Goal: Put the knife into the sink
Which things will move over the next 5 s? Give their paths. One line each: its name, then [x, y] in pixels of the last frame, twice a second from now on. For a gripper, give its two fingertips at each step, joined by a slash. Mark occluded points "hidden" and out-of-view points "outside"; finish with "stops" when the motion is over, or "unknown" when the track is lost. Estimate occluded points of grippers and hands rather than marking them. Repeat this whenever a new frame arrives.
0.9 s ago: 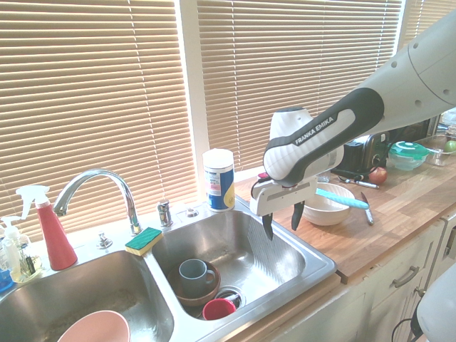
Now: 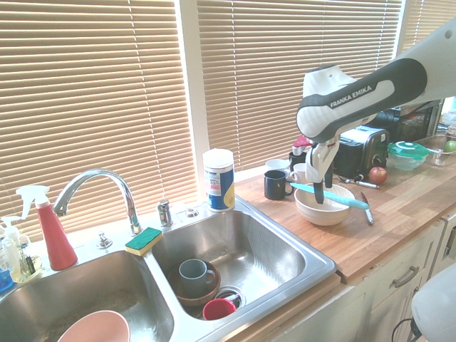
turquoise knife: [331, 195] [331, 195] [330, 195] [329, 195] [328, 195] [324, 190] [311, 170] [270, 196] [240, 247] [234, 262] [233, 276]
robot gripper: [321, 204]/[328, 188] [327, 206]/[336, 191] [332, 208]/[342, 194] [334, 206]/[341, 196] [335, 205]/[340, 198] [330, 201]/[335, 194] [317, 180]/[321, 175] [275, 208]/[279, 201] [245, 258]/[250, 252] [239, 274]/[244, 267] [237, 289]/[243, 282]

